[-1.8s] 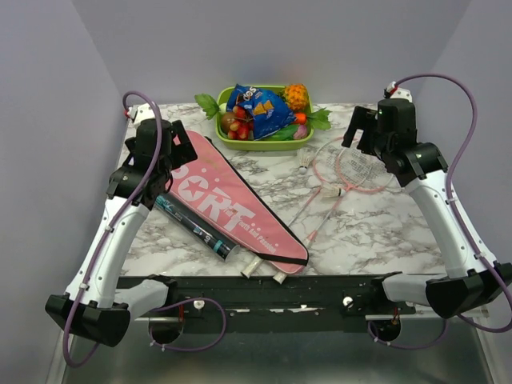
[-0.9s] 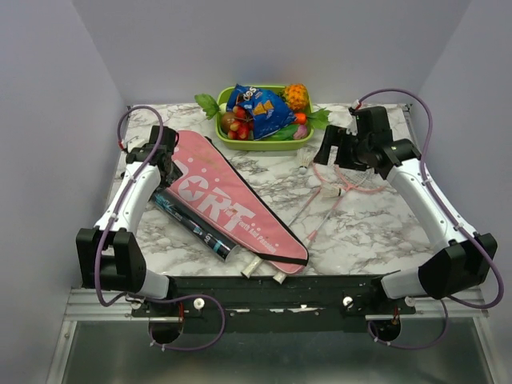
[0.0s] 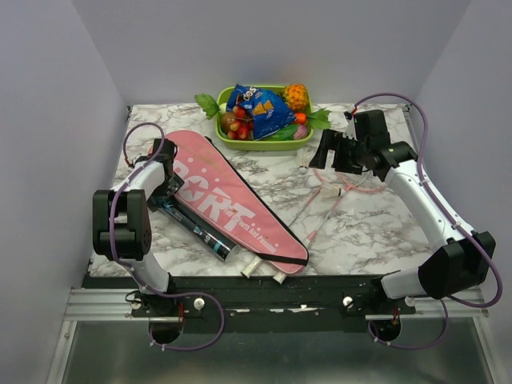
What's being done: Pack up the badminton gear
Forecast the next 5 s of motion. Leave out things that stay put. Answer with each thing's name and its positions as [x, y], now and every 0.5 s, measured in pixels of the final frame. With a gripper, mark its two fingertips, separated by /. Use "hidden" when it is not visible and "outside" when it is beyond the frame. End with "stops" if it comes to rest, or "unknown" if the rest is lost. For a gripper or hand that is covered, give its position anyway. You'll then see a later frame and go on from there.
black shuttlecock tube: [192, 223] [193, 228] [202, 222] [211, 216] [220, 215] [228, 240] [236, 251] stops
clear plastic tube lid: hidden hidden hidden hidden [258, 157] [280, 200] [295, 220] stops
robot's left gripper: [155, 208]/[172, 192] [157, 209]/[169, 197] [157, 198]/[172, 187] [179, 152]/[197, 149] [237, 184]/[250, 196] [251, 216]/[259, 233] [267, 232]/[272, 252] [269, 228]/[275, 247] stops
robot's right gripper: [312, 164]/[335, 168] [311, 165]/[334, 169] [310, 165]/[333, 169] [311, 164]/[334, 167] [313, 176]/[334, 177] [312, 206]/[322, 201] [301, 216]/[305, 212] [299, 225]/[301, 223] [298, 218]/[302, 215] [296, 215]/[300, 213] [293, 221]/[295, 220]

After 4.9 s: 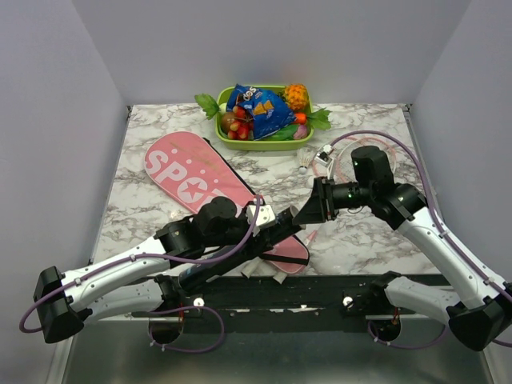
black shuttlecock tube: [238, 250] [237, 251] [235, 252] [233, 251] [231, 252] [230, 248] [231, 241] [230, 239] [225, 239] [221, 238] [221, 239]
clear plastic tube lid: [298, 218] [296, 217] [295, 217] [294, 214] [306, 196] [347, 201] [376, 215] [382, 217] [382, 217] hidden hidden
robot's left gripper: [266, 227]/[273, 246] [265, 226]/[273, 246] [263, 226]/[271, 245] [261, 225]/[269, 244] [258, 227]/[266, 246] [255, 223]/[265, 241] [255, 212]/[267, 230] [253, 210]/[265, 228] [244, 209]/[257, 225] [237, 209]/[252, 225] [237, 209]/[252, 225]
robot's right gripper: [293, 221]/[296, 219] [293, 219]/[293, 219] [292, 219]/[292, 219] [291, 215]/[291, 215] [296, 201]/[296, 201] [355, 194]/[355, 194] [376, 218]/[376, 218] [373, 184]/[386, 193] [321, 175]/[338, 176] [318, 184]/[335, 182] [321, 187]/[336, 183]

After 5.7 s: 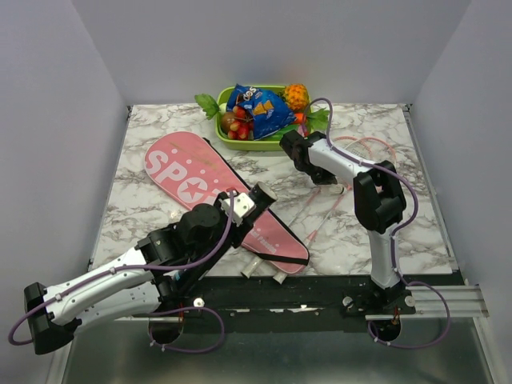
black shuttlecock tube: [221, 239] [226, 240] [235, 238] [238, 236] [241, 233] [243, 233] [244, 233] [245, 231] [244, 231] [239, 234] [233, 238]
white shuttlecock: [334, 190] [332, 175] [320, 173] [308, 181] [296, 189] hidden hidden hidden hidden hidden hidden
robot's left gripper: [238, 209]/[253, 225] [245, 211]/[257, 228] [259, 210]/[270, 228] [264, 207]/[275, 226] [263, 204]/[275, 223] [265, 204]/[277, 223] [265, 208]/[276, 227] [266, 207]/[277, 225] [262, 205]/[275, 223] [254, 205]/[267, 222] [248, 208]/[262, 224]
robot's right gripper: [336, 182]/[336, 182] [343, 167]/[343, 167] [331, 170]/[331, 170] [313, 181]/[313, 181] [302, 190]/[302, 190] [287, 199]/[287, 199] [281, 209]/[281, 209] [282, 199]/[289, 198] [315, 162]/[328, 164] [304, 156]/[324, 157] [292, 140]/[310, 137]

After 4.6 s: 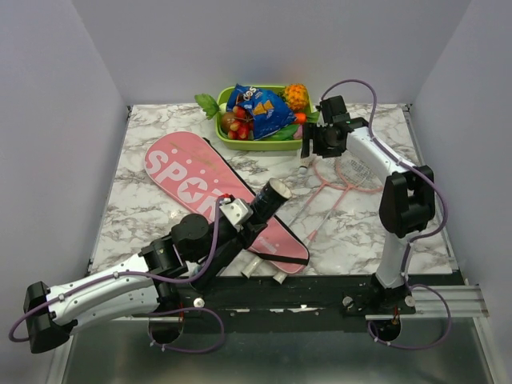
white shuttlecock: [305, 163] [305, 163] [305, 165] [304, 173] [303, 176] [301, 178] [309, 158] [313, 169] [309, 189] stops
robot's left gripper: [253, 206]/[267, 223] [247, 208]/[262, 224] [245, 207]/[260, 222] [246, 206]/[261, 222] [249, 206]/[263, 222] [248, 206]/[263, 222] [249, 206]/[263, 222] [257, 209]/[270, 226] [265, 213]/[277, 230] stops
robot's right gripper: [303, 156]/[322, 156] [291, 142]/[309, 139] [290, 151]/[308, 148] [295, 171]/[311, 169] [299, 166]/[308, 165] [301, 169]/[301, 169] [310, 148]/[310, 148] [321, 157]/[321, 157] [313, 183]/[313, 183] [310, 184]/[310, 184] [312, 178]/[312, 178]

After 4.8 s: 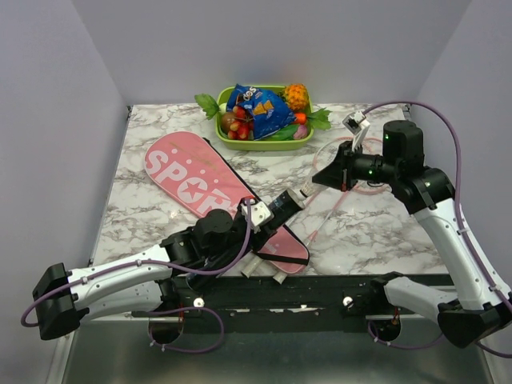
black shuttlecock tube: [243, 240] [243, 239] [244, 240] [243, 241] [241, 239] [234, 237] [221, 237] [220, 238] [223, 239] stops
white shuttlecock: [309, 188] [301, 197] hidden hidden hidden hidden hidden hidden hidden hidden hidden
robot's left gripper: [265, 212]/[277, 230] [265, 211]/[277, 229] [268, 212]/[279, 230] [264, 214]/[276, 232] [262, 212]/[274, 230] [247, 206]/[262, 222] [225, 202]/[241, 216] [234, 208]/[249, 224] [238, 211]/[252, 228] stops
robot's right gripper: [313, 178]/[313, 178] [305, 189]/[305, 189] [290, 205]/[290, 205] [279, 210]/[279, 210] [279, 204]/[282, 202] [307, 177]/[319, 177] [348, 187]/[364, 195] [373, 205]/[387, 216] [375, 211]/[386, 219] [375, 216]/[379, 220] [376, 216]/[376, 216]

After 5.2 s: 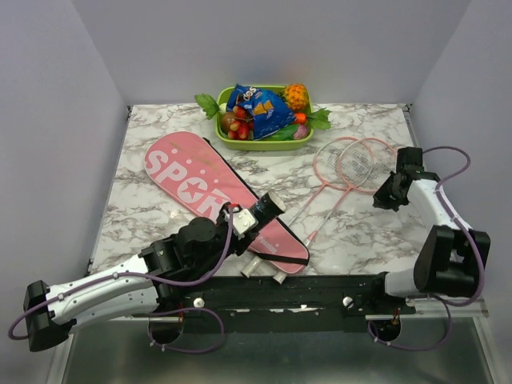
black shuttlecock tube: [227, 242] [240, 249] [247, 252] [248, 252] [249, 252] [249, 253] [249, 253] stops
clear plastic tube lid: [378, 210] [339, 193] [319, 204] [312, 212] [308, 217] [307, 219] [308, 221] [307, 220] [305, 218] [302, 220] [300, 221]
robot's left gripper: [246, 215]/[259, 232] [266, 221]/[276, 240] [275, 226]/[284, 245] [276, 227]/[285, 247] [274, 228]/[283, 247] [275, 228]/[283, 248] [275, 229]/[283, 248] [274, 228]/[283, 248] [272, 227]/[282, 247] [271, 229]/[281, 249] [268, 228]/[279, 249]
robot's right gripper: [376, 205]/[376, 205] [335, 190]/[335, 190] [320, 200]/[320, 200] [313, 208]/[313, 208] [309, 215]/[309, 215] [306, 219]/[306, 219] [305, 221]/[305, 221] [304, 223]/[304, 223] [300, 218]/[299, 217] [296, 213]/[295, 213] [294, 212]/[294, 212]

